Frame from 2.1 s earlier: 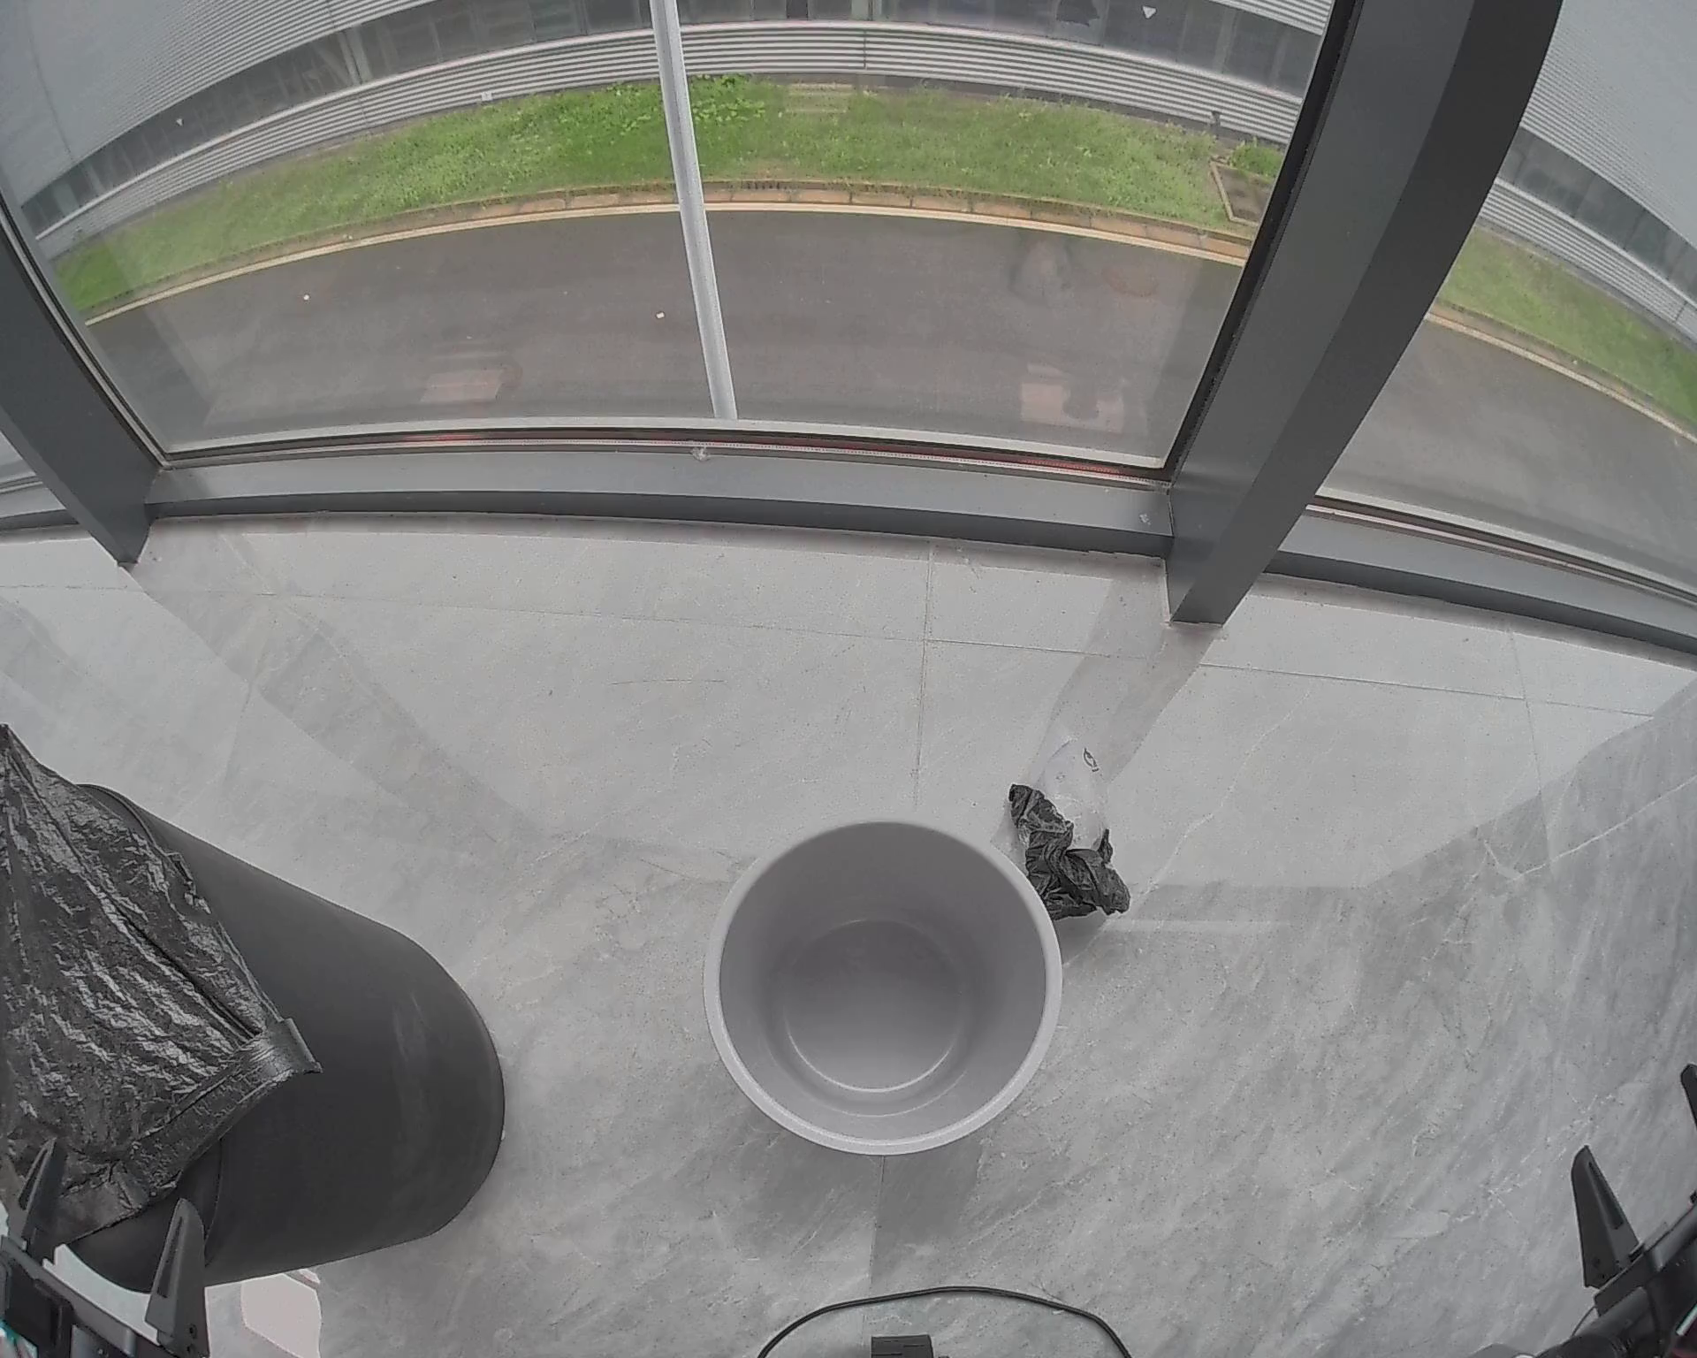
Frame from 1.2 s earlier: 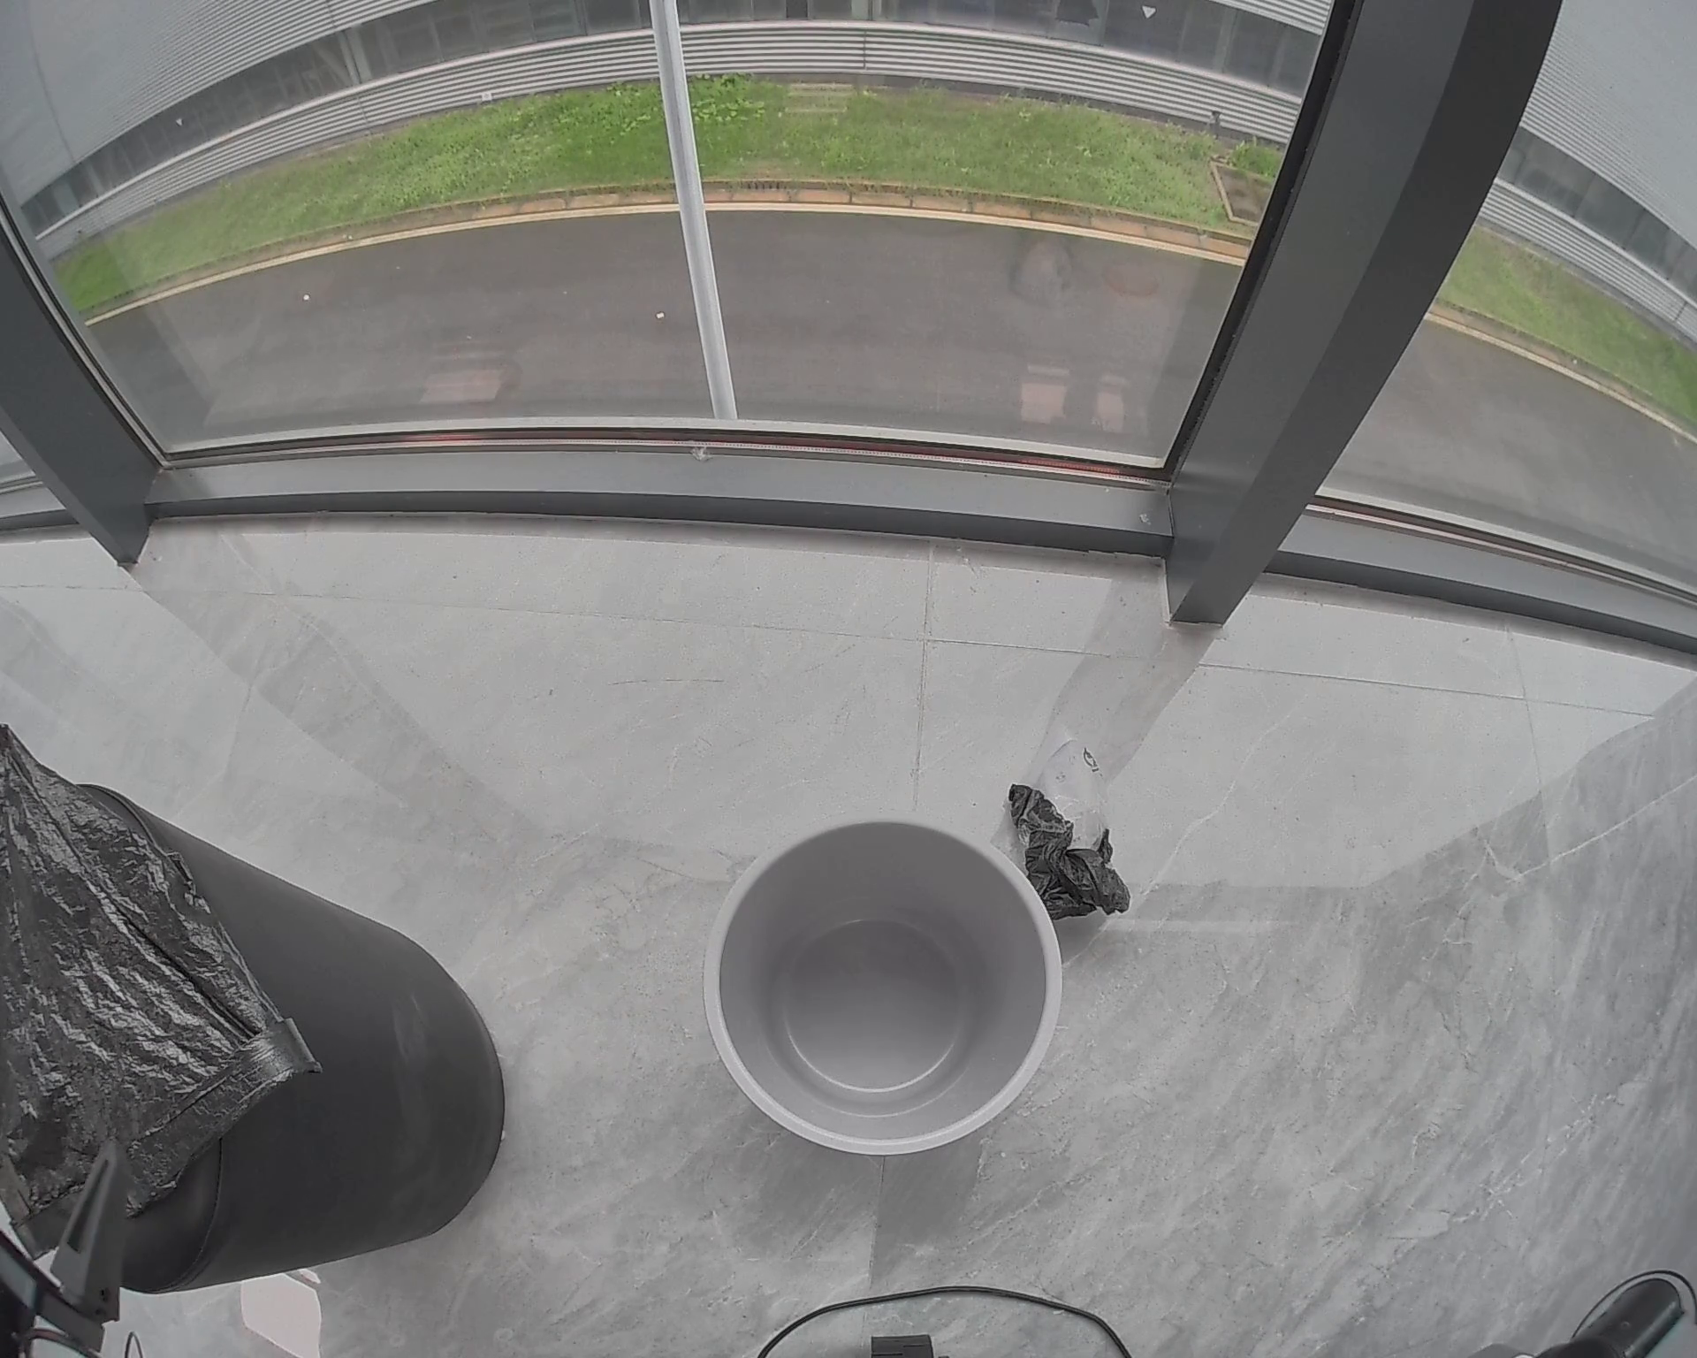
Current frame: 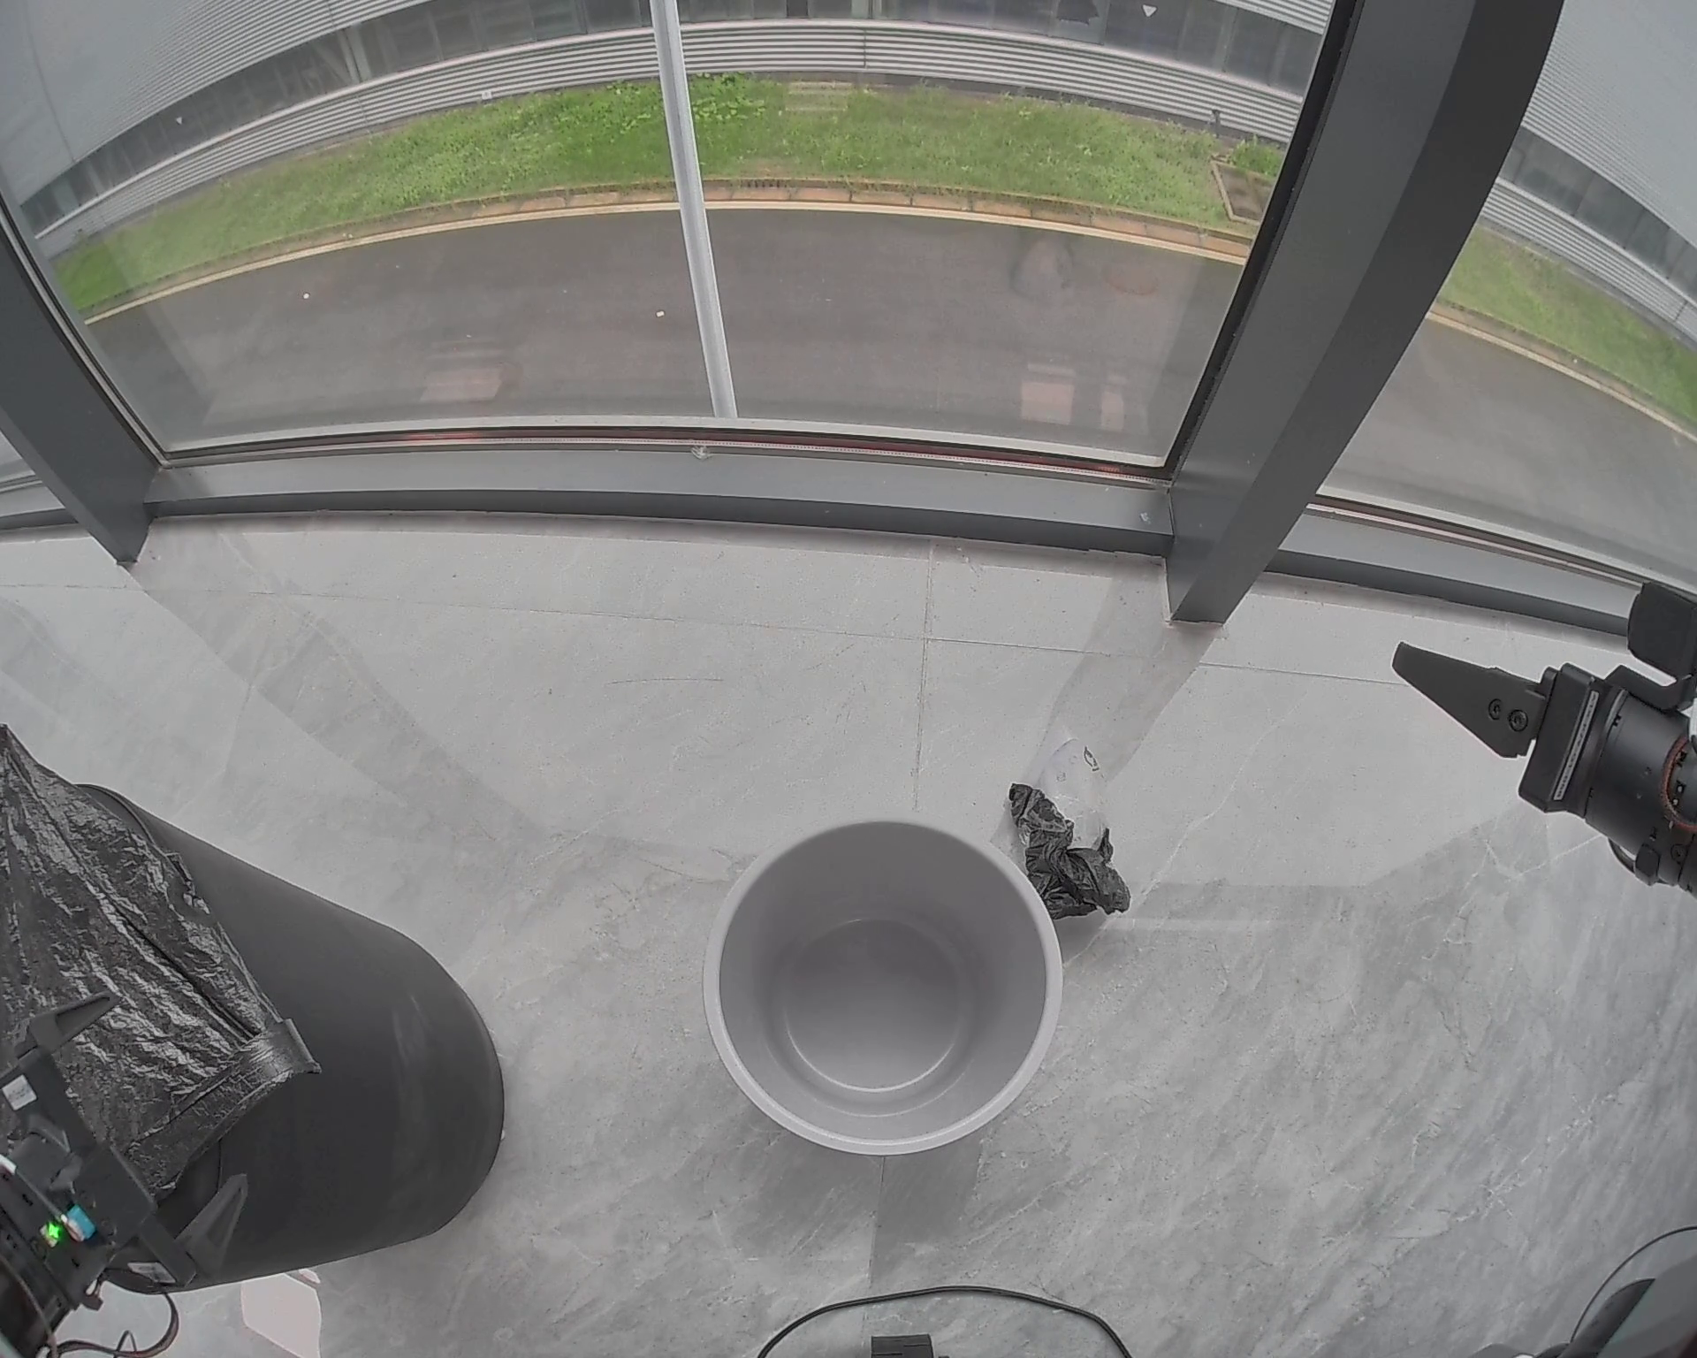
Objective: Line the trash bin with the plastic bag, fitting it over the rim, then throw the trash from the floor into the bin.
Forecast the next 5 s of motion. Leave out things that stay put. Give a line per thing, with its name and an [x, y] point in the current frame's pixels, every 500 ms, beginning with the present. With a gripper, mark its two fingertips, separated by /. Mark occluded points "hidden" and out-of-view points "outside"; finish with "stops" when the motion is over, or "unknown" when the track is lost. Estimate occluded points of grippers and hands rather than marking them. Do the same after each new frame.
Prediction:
black plastic bin liner: [111, 1003] [111, 1003] [111, 1003] [107, 988] [102, 974] [132, 944] [210, 882] [457, 737] [670, 596] [604, 564] [638, 570]
robot's left gripper: [124, 1006]/[240, 1177] [167, 949]/[272, 1113] [178, 928]/[279, 1088] [183, 874]/[288, 1028] [227, 959]/[235, 970] [233, 929]/[239, 935] [341, 657]/[347, 655] [547, 470]/[551, 461] [613, 339]/[615, 327] [624, 261]/[624, 246] [621, 255]/[620, 238]
robot's right gripper: [1408, 654]/[1493, 678] [1383, 665]/[1472, 689] [1374, 676]/[1465, 697] [1374, 674]/[1463, 699] [1371, 683]/[1461, 706] [1365, 698]/[1456, 718] [1306, 769]/[1408, 756] [1137, 868]/[1266, 804] [907, 978]/[1068, 890] [832, 964]/[996, 890] [798, 951]/[960, 873]

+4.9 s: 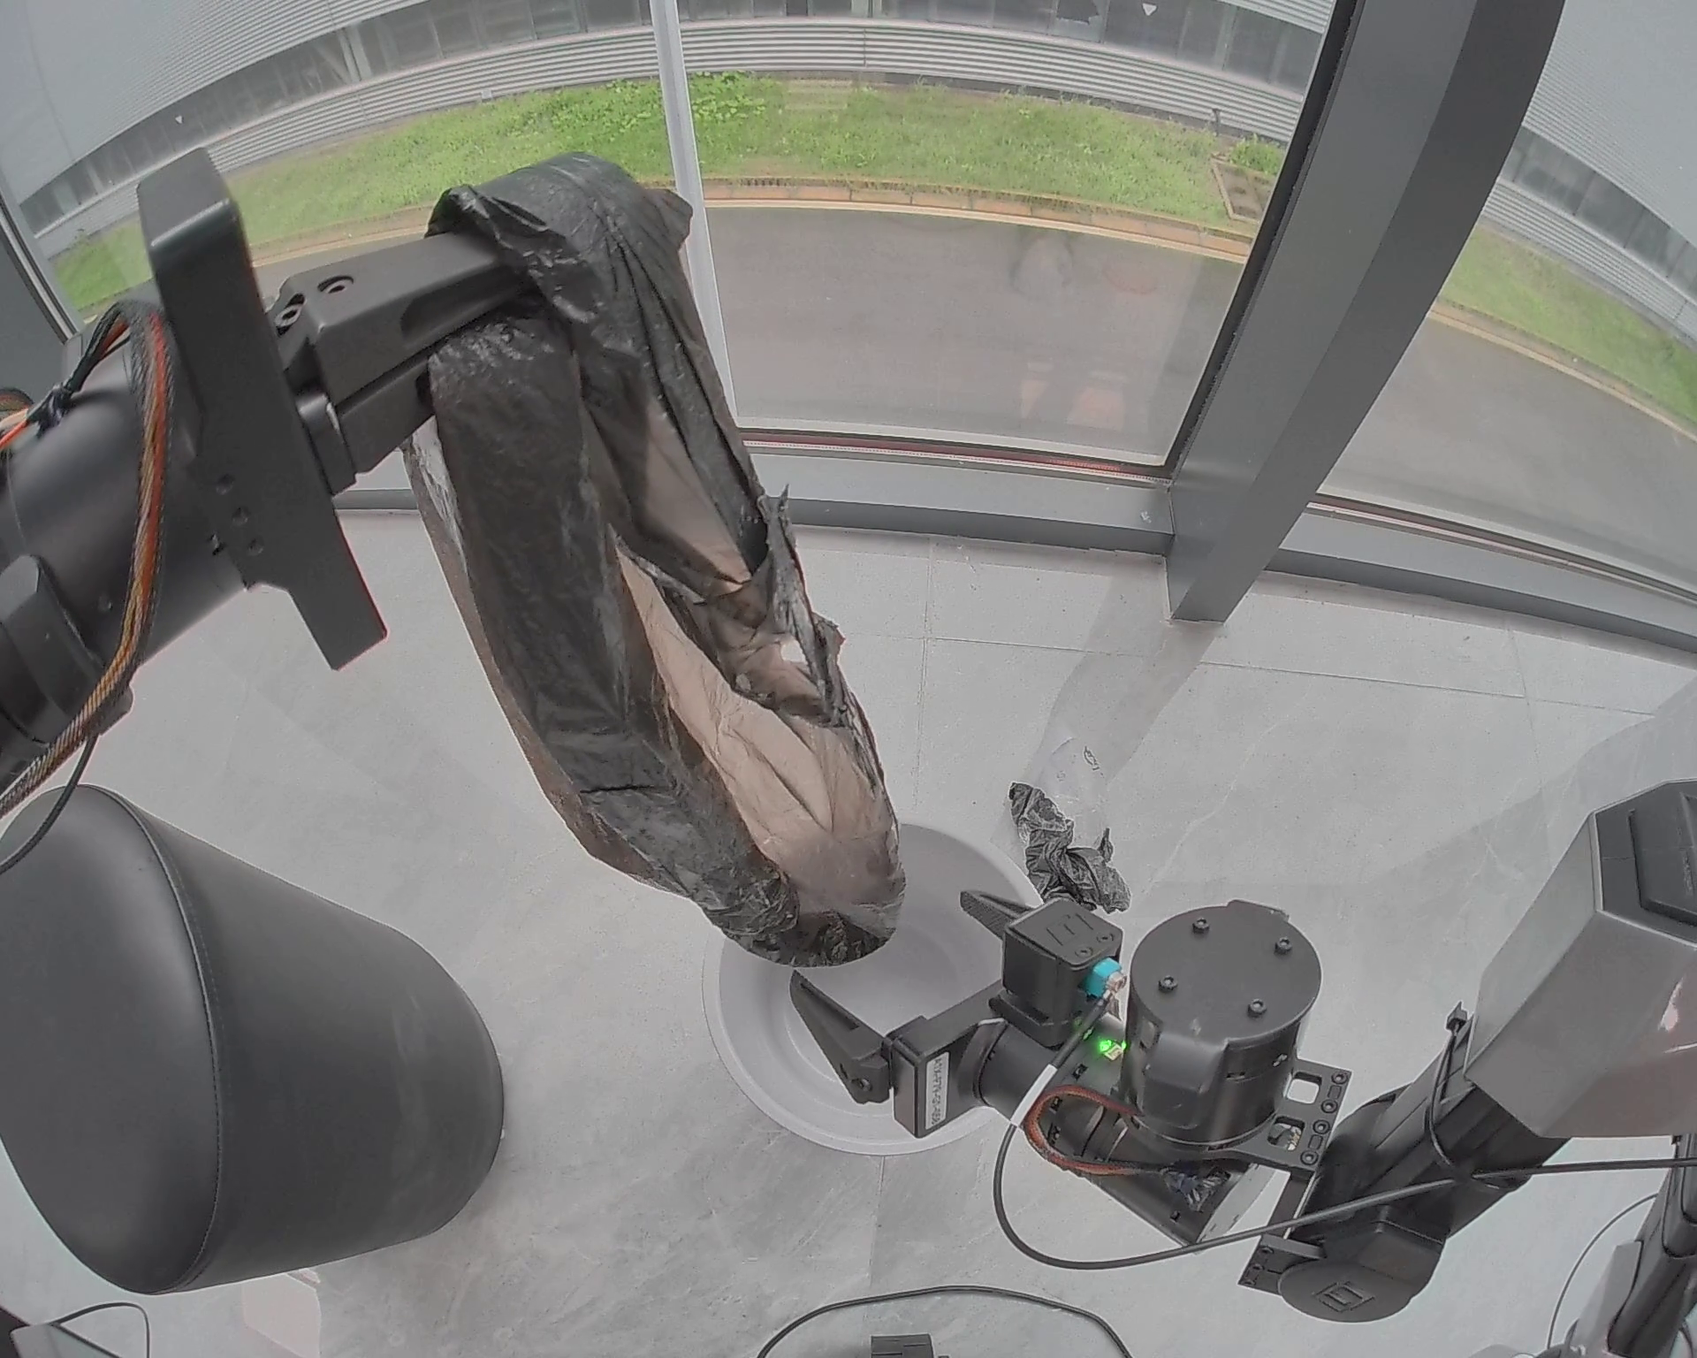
black plastic bin liner: [644, 573] [612, 557] [612, 579] [612, 600] [654, 737] [797, 871] [939, 926] [921, 1003] [908, 1033] [936, 1093] [940, 1112]
robot's left gripper: [618, 251]/[618, 234] [593, 239]/[591, 221] [562, 232]/[560, 213] [568, 257]/[566, 239] [548, 474]/[545, 459] [626, 704]/[624, 695] [740, 939]/[740, 933] [778, 1039]/[779, 1034] [792, 1083]/[794, 1079] [784, 1143]/[785, 1139] [801, 1158]/[802, 1154]
robot's right gripper: [804, 978]/[966, 901] [769, 895]/[934, 821] [742, 873]/[908, 801] [798, 848]/[825, 836] [913, 906]/[921, 901] [1027, 875]/[1032, 872] [1084, 816]/[1089, 817] [1025, 933]/[1030, 933] [1015, 1033]/[1021, 1032] [1093, 1084]/[1098, 1084] [1074, 1103]/[1080, 1103]

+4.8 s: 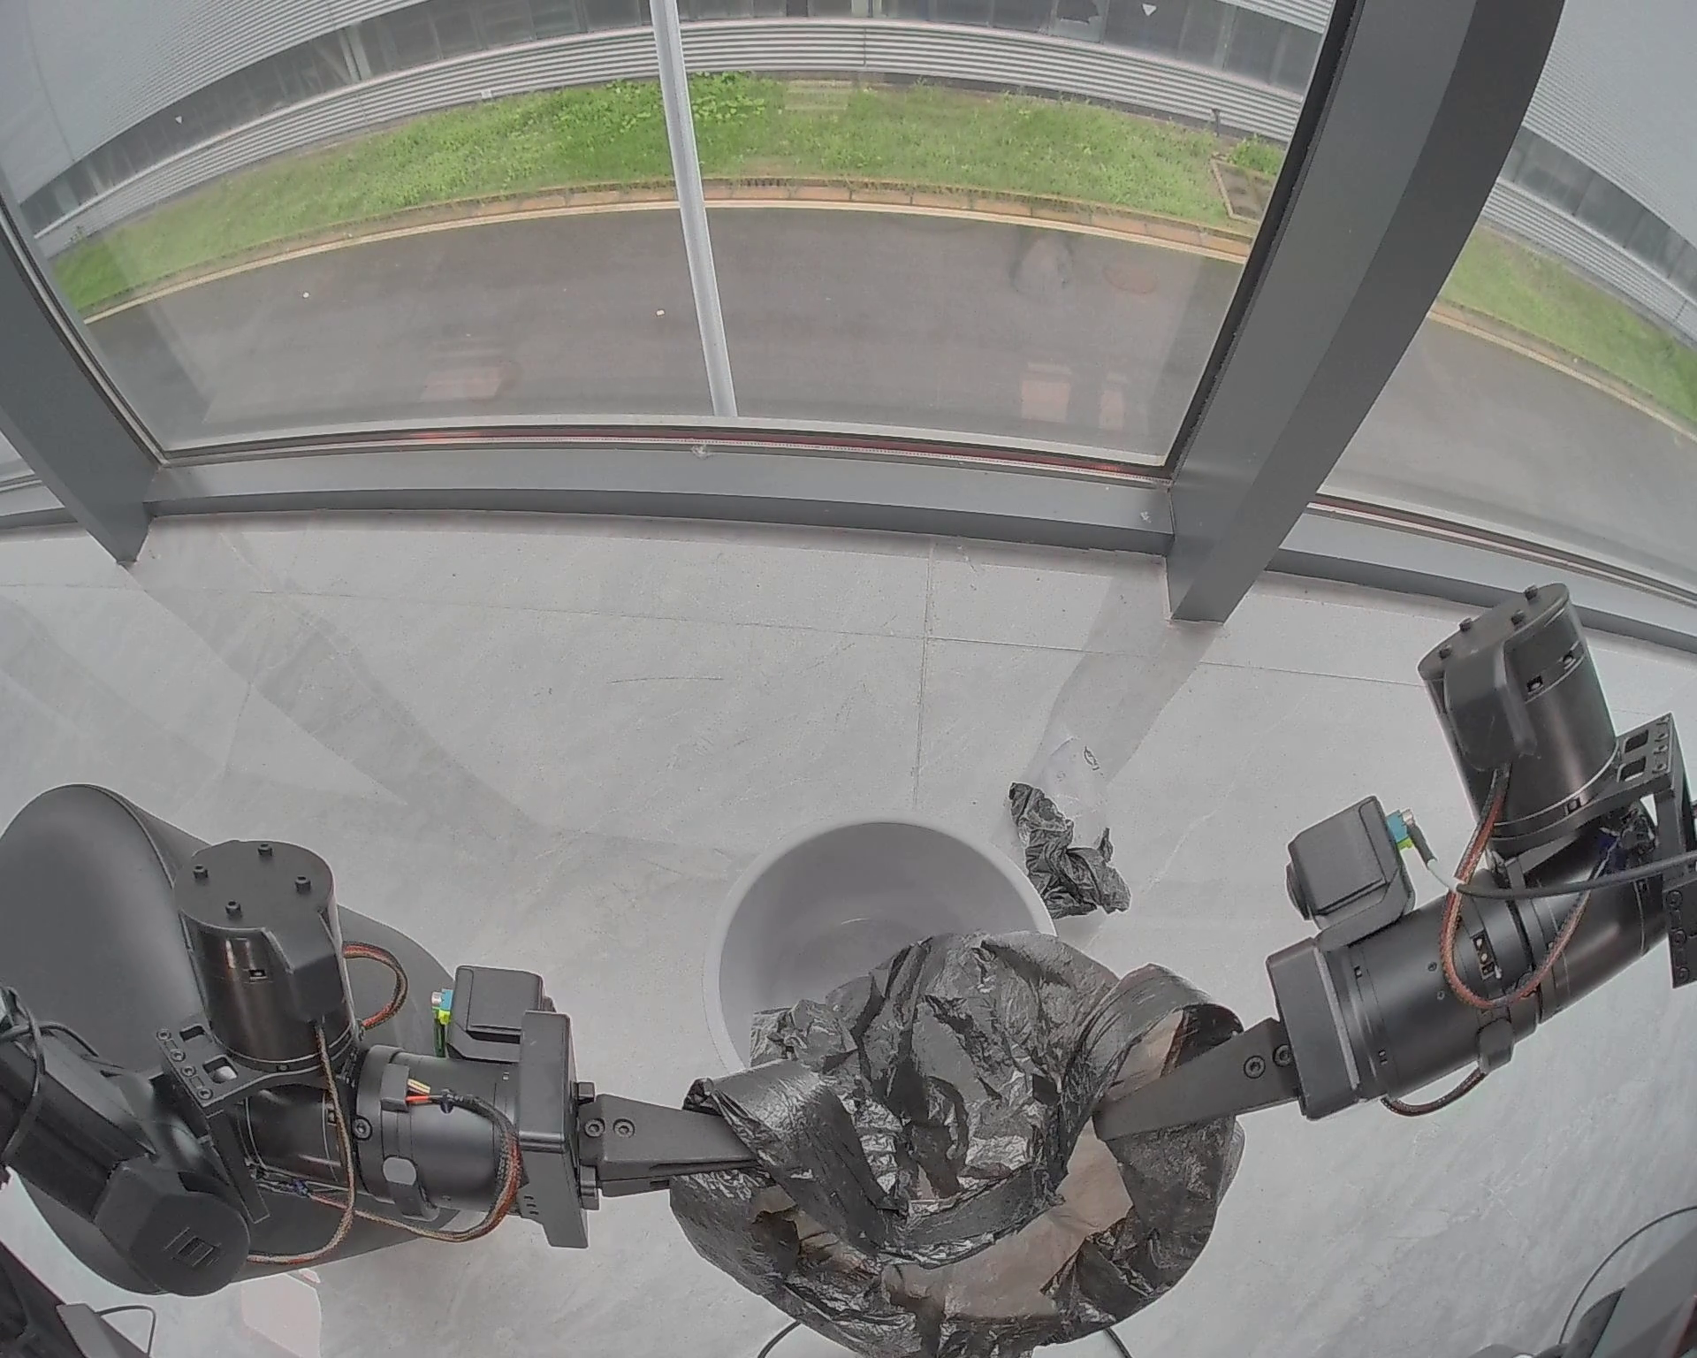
black plastic bin liner: [965, 1148] [901, 1058] [888, 1037] [888, 1067] [895, 1070] [907, 1054] [912, 1048] [912, 1047] [899, 1053] stops
robot's left gripper: [792, 1161]/[793, 1156] [796, 1118]/[798, 1114] [799, 1035]/[799, 1031] [791, 1087]/[792, 1083] [796, 1092]/[797, 1087] [803, 1062]/[804, 1057] [789, 1020]/[790, 1016] [791, 1015]/[792, 1010] stops
robot's right gripper: [1106, 1123]/[1111, 1123] [1013, 1029]/[1018, 1030] [965, 1002]/[970, 1003] [963, 1044]/[969, 1044] [991, 1021]/[996, 1021] [1044, 992]/[1049, 992] [1057, 957]/[1061, 957] [1076, 971]/[1081, 972] [1052, 954]/[1138, 970] [1071, 946]/[1159, 904] [999, 1024]/[1092, 908]

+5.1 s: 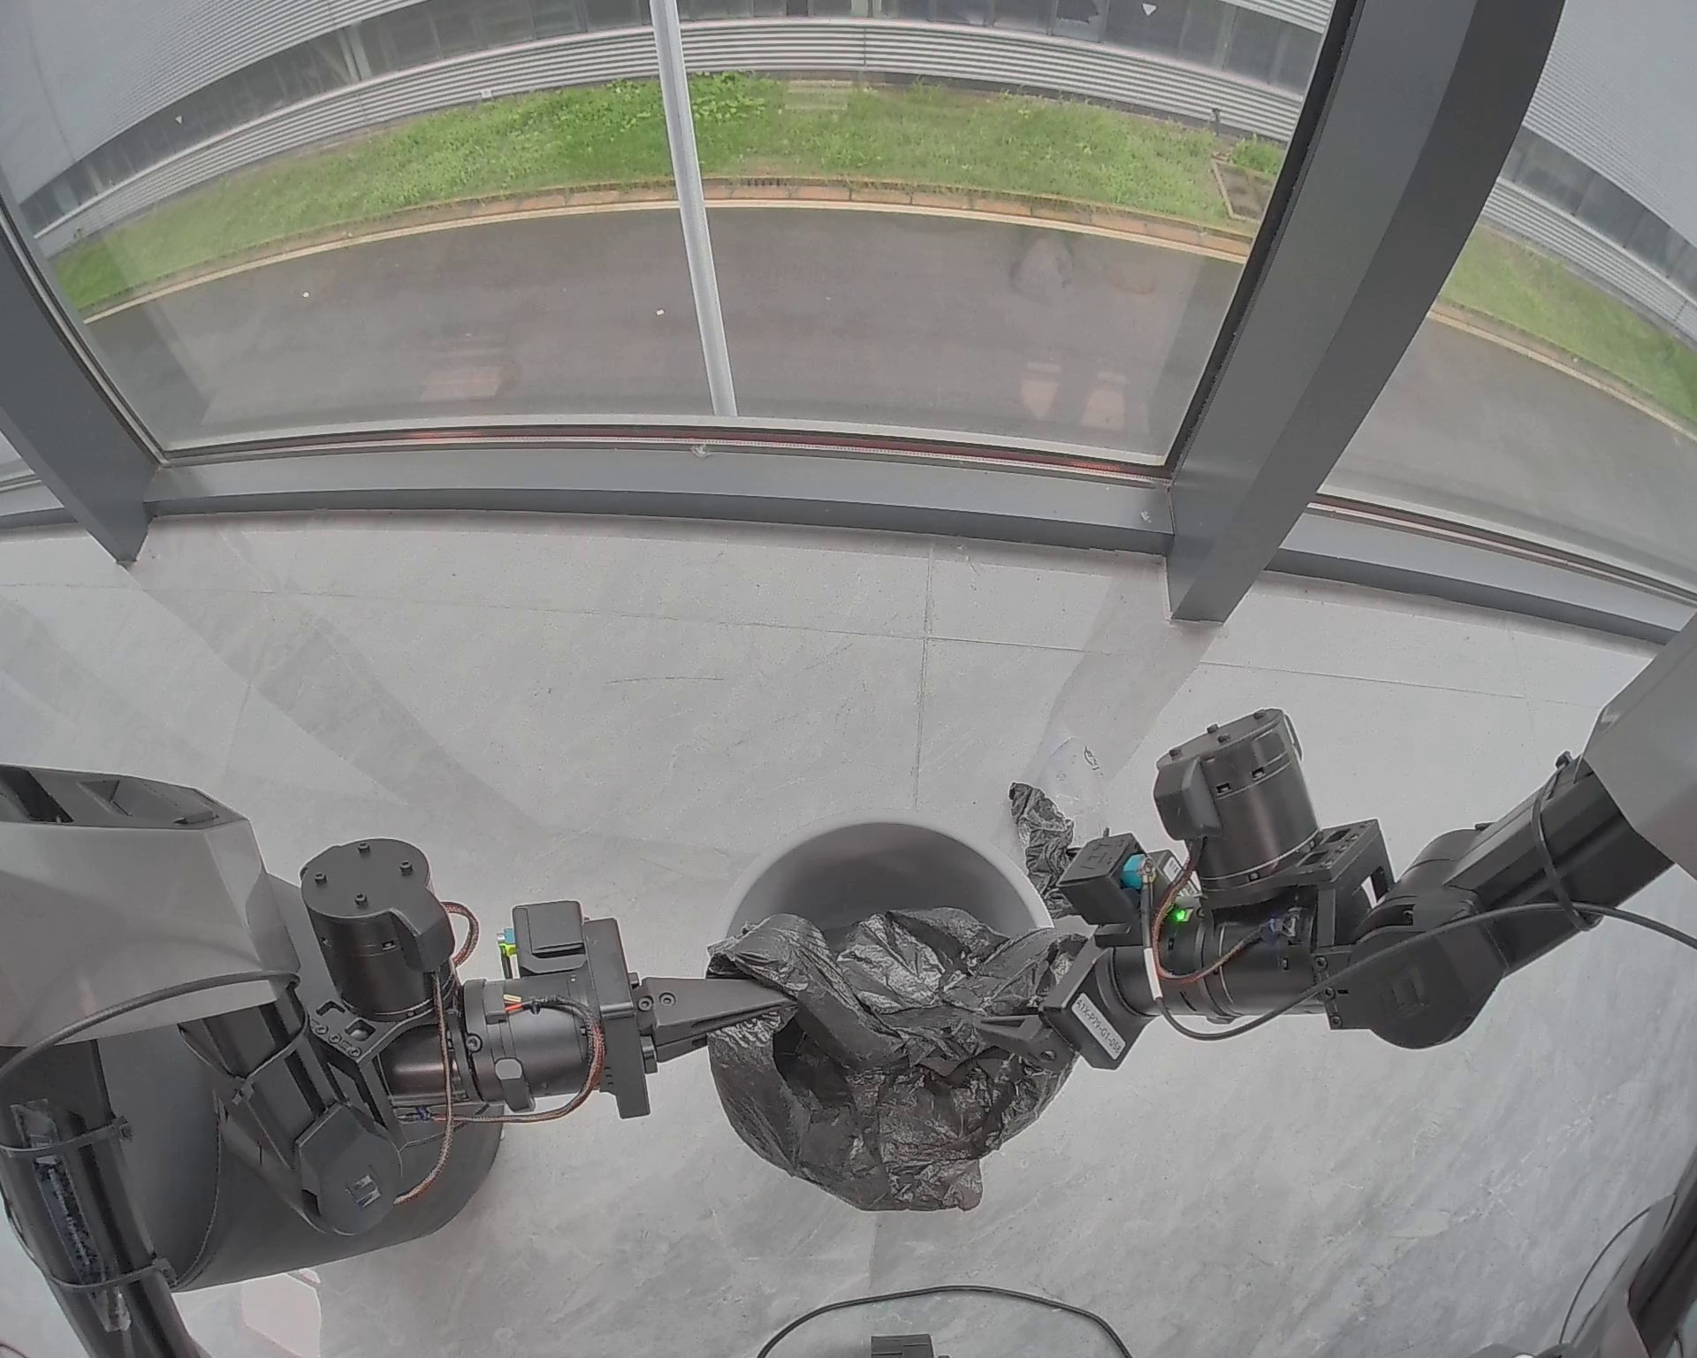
black plastic bin liner: [899, 1053] [899, 1053] [895, 1055] [893, 1051] [891, 1046] [878, 1015] [875, 978] stops
robot's left gripper: [791, 1006]/[792, 1002] [791, 1007]/[792, 1002] [791, 1007]/[791, 1003] [790, 1008]/[791, 1003] [791, 1005]/[792, 1001] [728, 927]/[730, 925] [697, 858]/[702, 857] [741, 853]/[746, 853] [739, 857]/[744, 857] [734, 849]/[739, 849] [721, 854]/[731, 854]
robot's right gripper: [987, 1021]/[1077, 900] [951, 1047]/[1039, 919] [926, 1089]/[1009, 957] [922, 1050]/[981, 966] [965, 978]/[969, 973] [996, 888]/[1000, 883] [990, 859]/[995, 854] [1011, 815]/[1016, 812] [1006, 793]/[1010, 790] stops

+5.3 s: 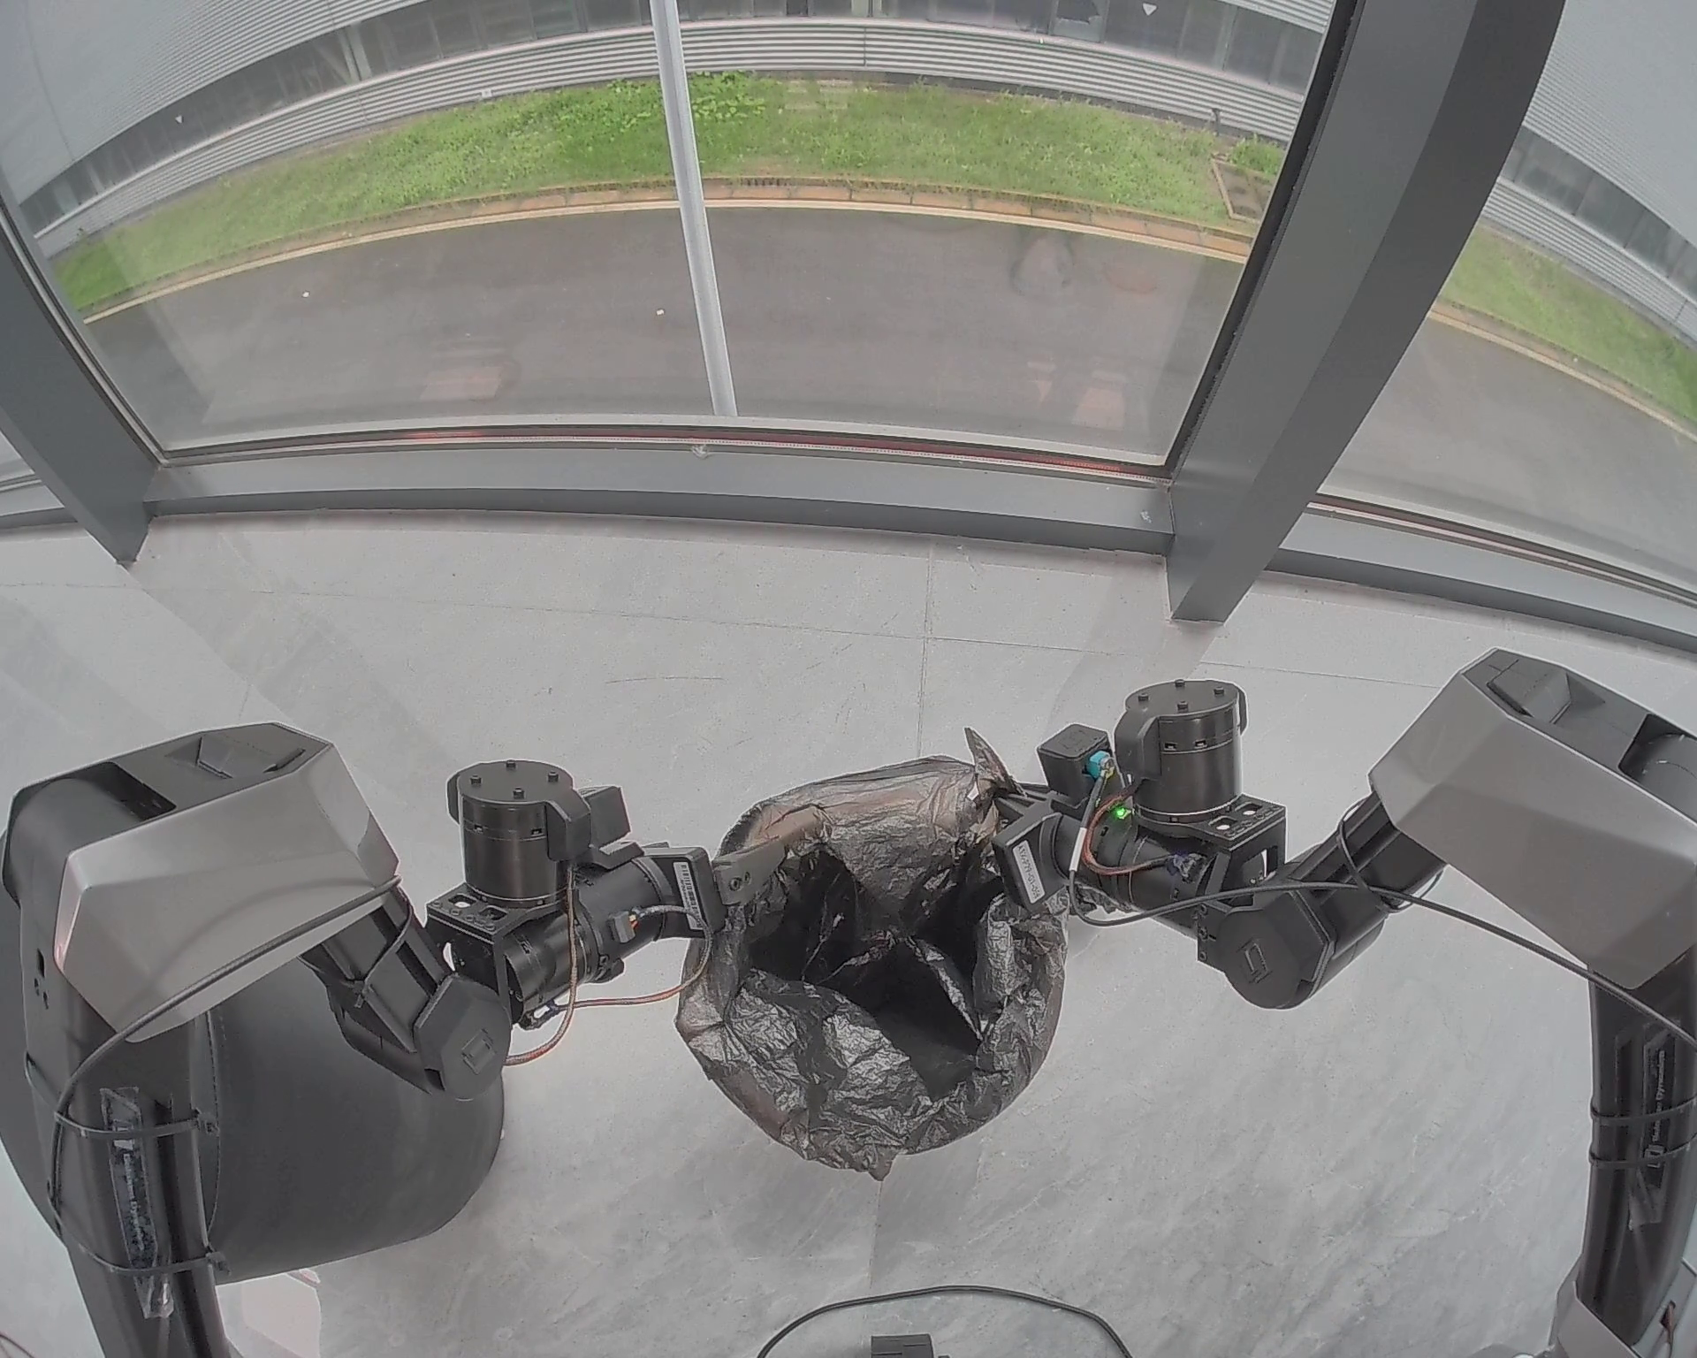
black plastic bin liner: [875, 965] [874, 970] [871, 975] [864, 973] [860, 984] stops
robot's left gripper: [674, 854]/[779, 851] [625, 835]/[738, 836] [588, 847]/[698, 850] [574, 880]/[681, 880] [589, 880]/[698, 881] [598, 872]/[709, 869] [608, 859]/[723, 847] stops
robot's right gripper: [1001, 797]/[1006, 794] [1002, 797]/[1007, 794] [1001, 803]/[1005, 800] [1000, 805]/[1005, 802] [965, 832]/[1044, 781] [931, 829]/[1041, 756] [839, 901]/[953, 823] [872, 881]/[980, 812] [889, 873]/[996, 808] [907, 894]/[1026, 817] [1015, 705]/[1144, 676]

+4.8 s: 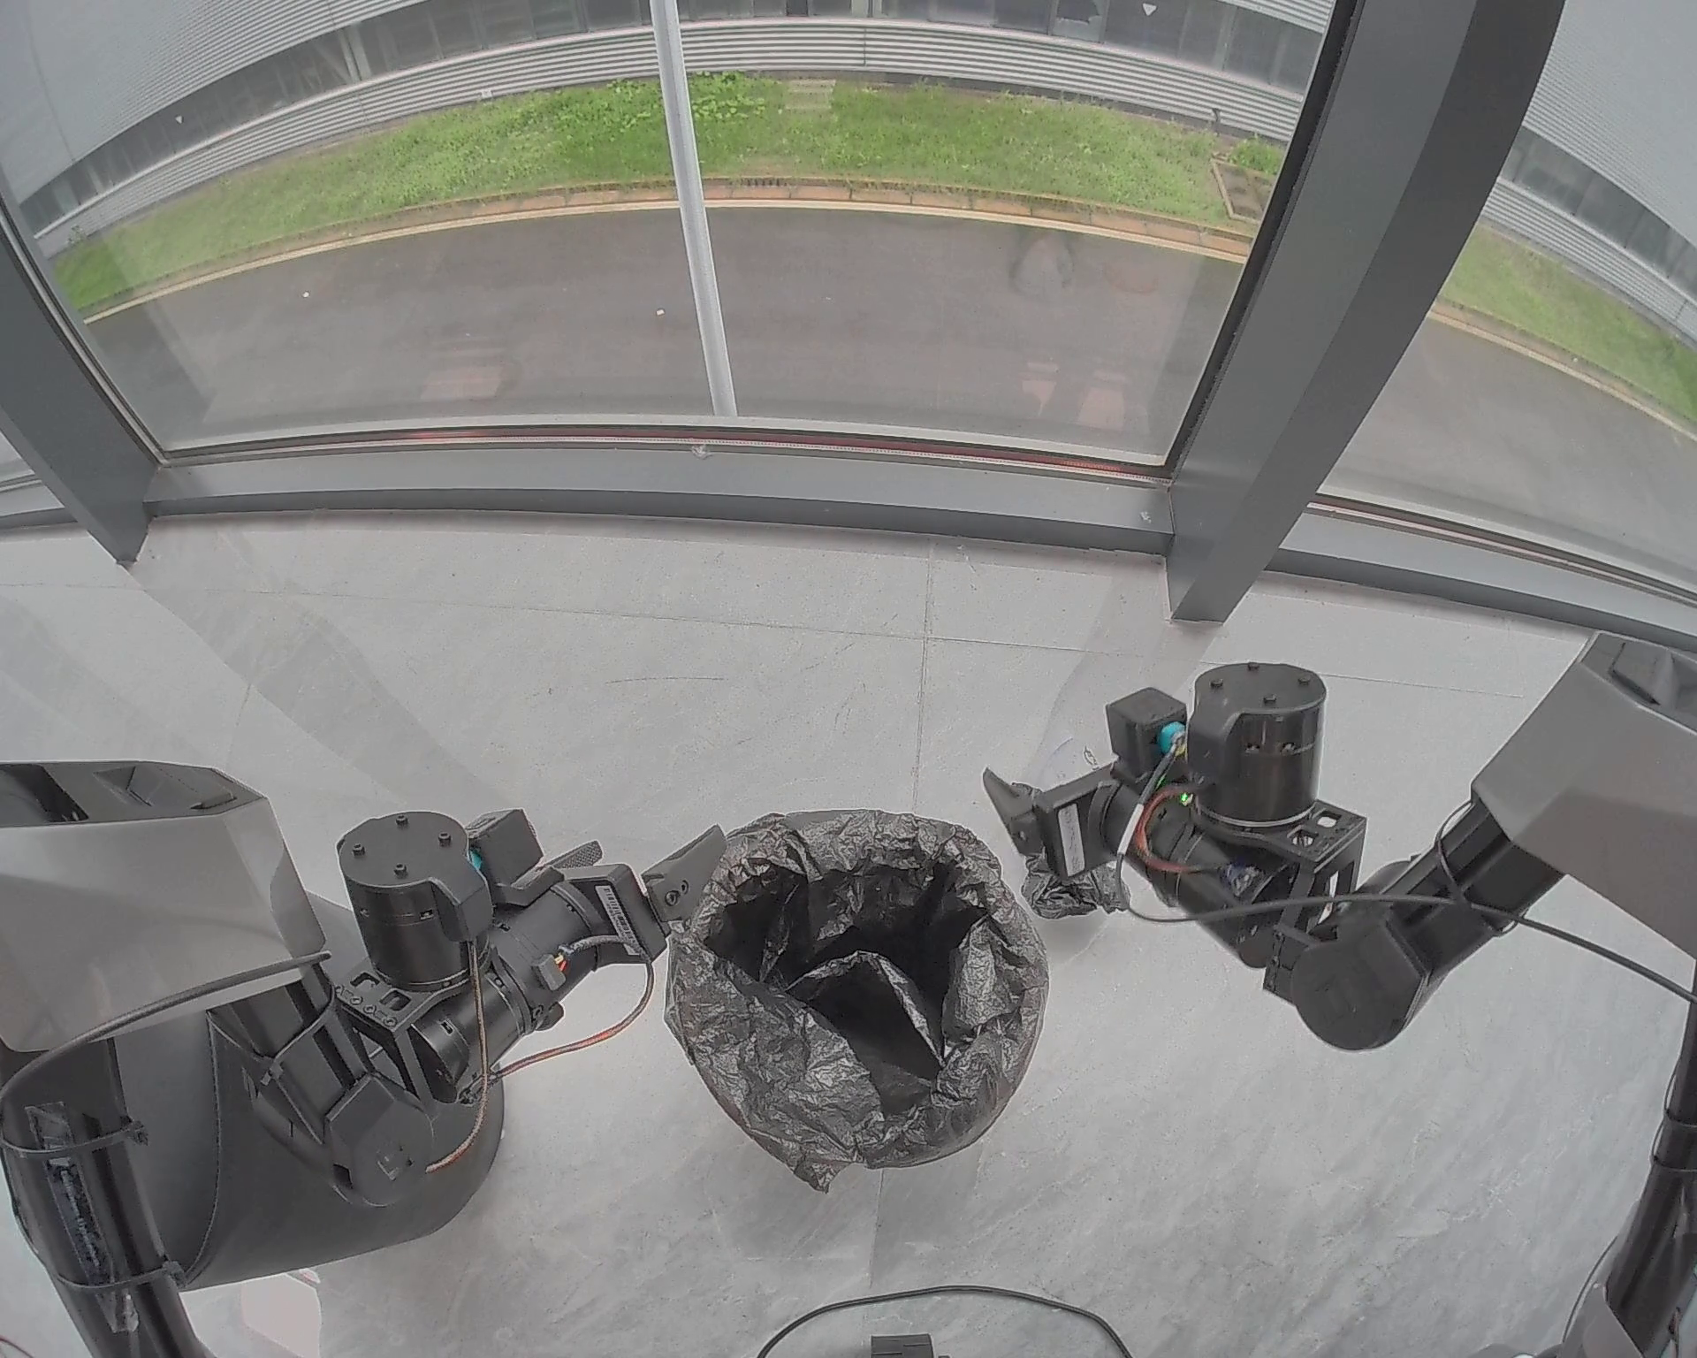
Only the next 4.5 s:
robot's left gripper: [605, 854]/[720, 841] [607, 857]/[720, 842] [612, 868]/[721, 849] [620, 885]/[728, 867] stops
robot's right gripper: [995, 775]/[1125, 720] [1007, 696]/[1127, 699] [1003, 845]/[1111, 855] [1057, 985]/[1155, 986] [1061, 1054]/[1152, 1022] [1035, 1005]/[1120, 955] [1038, 940]/[1119, 879] [1054, 950]/[1134, 883] [1027, 903]/[1106, 829] [1021, 906]/[1097, 834]

